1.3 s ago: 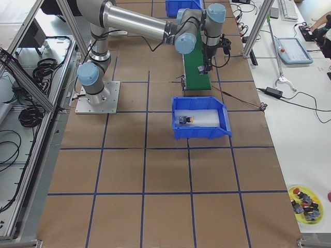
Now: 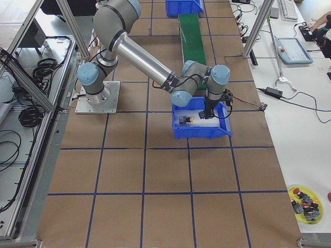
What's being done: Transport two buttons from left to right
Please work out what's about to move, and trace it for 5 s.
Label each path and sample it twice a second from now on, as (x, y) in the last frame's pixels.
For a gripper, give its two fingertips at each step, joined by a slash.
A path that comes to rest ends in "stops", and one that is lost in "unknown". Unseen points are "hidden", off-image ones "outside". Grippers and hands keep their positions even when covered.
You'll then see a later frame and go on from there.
robot's right gripper: (206, 113)/(207, 119) (204, 117)/(205, 123) (205, 113)/(207, 125) (211, 102)/(213, 115) (211, 75)/(213, 87) (196, 40)/(196, 51) (181, 30)/(181, 40) (174, 32)/(174, 42) stops

